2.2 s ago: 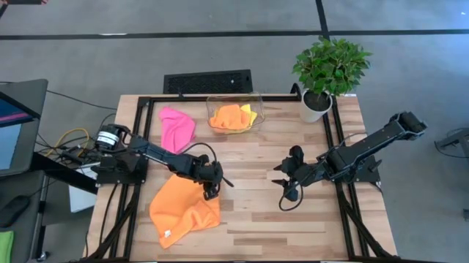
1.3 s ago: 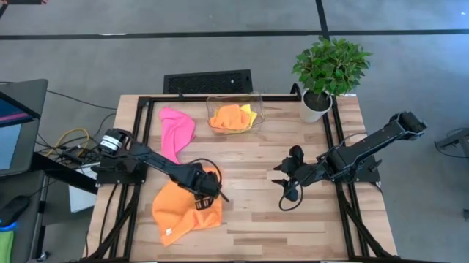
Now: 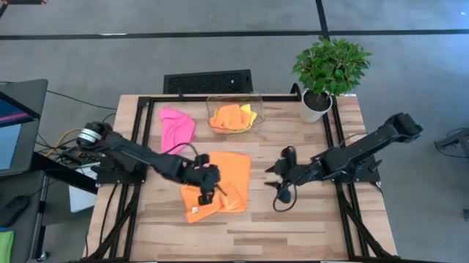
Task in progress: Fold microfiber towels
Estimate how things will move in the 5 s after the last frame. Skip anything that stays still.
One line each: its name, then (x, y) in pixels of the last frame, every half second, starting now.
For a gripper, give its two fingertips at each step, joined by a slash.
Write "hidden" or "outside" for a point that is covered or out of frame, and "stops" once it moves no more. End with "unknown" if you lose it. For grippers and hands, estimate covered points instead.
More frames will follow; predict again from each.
robot's left gripper: (217, 179)/(218, 185) (204, 192)/(206, 199) (202, 197)/(204, 203) stops
robot's right gripper: (265, 183)/(266, 171) (239, 196)/(238, 183) (229, 193)/(228, 182) (231, 191)/(230, 184) (230, 187)/(230, 187) (232, 190)/(232, 183) (230, 189)/(230, 182) (233, 187)/(233, 180) (233, 184)/(233, 182) (234, 185)/(234, 182) (234, 191)/(233, 182)

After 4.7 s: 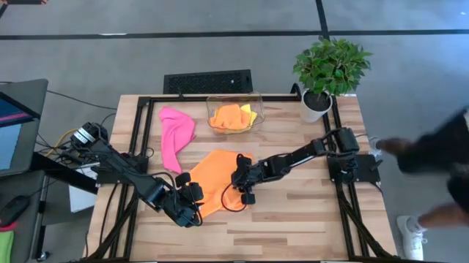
robot's left gripper: (202, 197)/(204, 203) (202, 197)/(204, 203) (202, 197)/(204, 203) (202, 197)/(204, 203) (202, 197)/(204, 203) (202, 197)/(204, 203) (202, 197)/(204, 203) (202, 197)/(204, 203) (199, 204)/(201, 210) (201, 211)/(202, 217) (198, 218)/(198, 219)
robot's right gripper: (234, 188)/(233, 183) (234, 191)/(233, 181) (228, 193)/(225, 184) (225, 193)/(222, 186) (224, 194)/(221, 187) (224, 192)/(222, 186) (222, 194)/(220, 188) (224, 195)/(224, 195) stops

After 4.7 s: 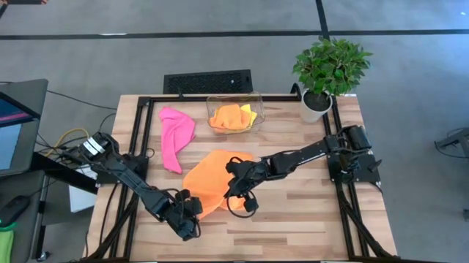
orange microfiber towel: (218, 183) (218, 183) (218, 183) (218, 183) (218, 183) (218, 183) (218, 183) (218, 182) (221, 176) (231, 157) (237, 138)
robot's left gripper: (198, 215)/(199, 221) (197, 218)/(197, 218) (189, 208)/(189, 208) (185, 210)/(185, 210) (185, 210)/(185, 210) (185, 210)/(185, 210) (185, 210)/(185, 210) (185, 210)/(185, 210) (190, 194)/(190, 194) (199, 154)/(199, 154) (201, 126)/(201, 126)
robot's right gripper: (226, 198)/(225, 197) (226, 198)/(226, 197) (235, 203)/(233, 200) (231, 192)/(230, 182) (234, 190)/(232, 182) (234, 185)/(233, 178) (236, 186)/(234, 179) (234, 184)/(234, 184) (241, 177)/(241, 177) (262, 138)/(262, 138) (277, 123)/(277, 123)

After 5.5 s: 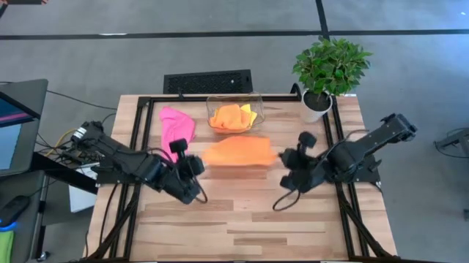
orange microfiber towel: (240, 151) (237, 172) (235, 180) (236, 169) (237, 161) stops
robot's left gripper: (201, 160)/(201, 160) (205, 205)/(205, 205) (202, 210)/(202, 210) (204, 180)/(204, 180) (206, 161)/(206, 161) (206, 157)/(206, 157) (205, 154)/(208, 158) (201, 157)/(204, 162) (201, 173)/(204, 180) (205, 180)/(206, 186) (208, 174)/(209, 181)
robot's right gripper: (279, 154)/(279, 154) (278, 189)/(278, 189) (267, 206)/(267, 206) (267, 167)/(267, 166) (267, 142)/(267, 142) (268, 138)/(269, 137) (265, 140)/(267, 135) (266, 151)/(270, 143) (273, 170)/(275, 161) (274, 178)/(275, 170) (271, 177)/(272, 169)

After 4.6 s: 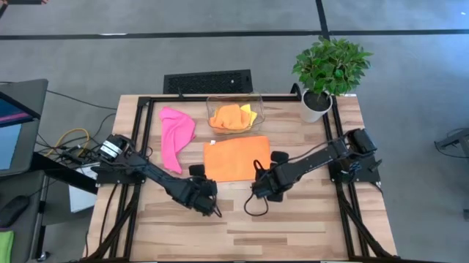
orange microfiber towel: (237, 159) (237, 159) (238, 158) (241, 158) (243, 157) (247, 157) (252, 156) (255, 155) stops
robot's left gripper: (207, 179)/(208, 186) (209, 175)/(209, 181) (209, 173)/(209, 180) (208, 174)/(208, 180) (221, 172)/(221, 172) (248, 163)/(248, 163) (258, 160)/(258, 160) (269, 158)/(269, 158) (273, 159)/(273, 160) (272, 153)/(271, 159) (270, 159)/(268, 166)
robot's right gripper: (274, 178)/(275, 169) (271, 178)/(272, 170) (269, 175)/(270, 167) (270, 175)/(271, 167) (276, 170)/(278, 162) (278, 159)/(281, 151) (280, 156)/(284, 147) (282, 159)/(285, 150) (284, 163)/(286, 155) stops

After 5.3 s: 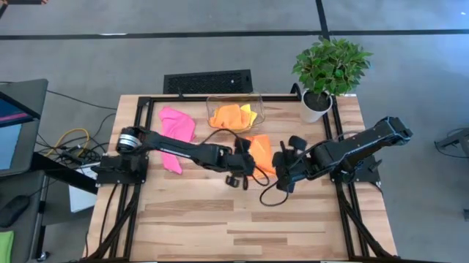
robot's left gripper: (250, 158)/(248, 166) (227, 167)/(226, 176) (216, 163)/(216, 172) stops
robot's right gripper: (278, 166)/(280, 158) (259, 172)/(260, 163) (254, 169)/(255, 161) (249, 169)/(251, 161) (254, 166)/(256, 159) (261, 154)/(264, 147) (269, 145)/(274, 139) (268, 162)/(270, 155) (264, 179)/(263, 172) (264, 178)/(262, 171) (263, 173)/(263, 170)

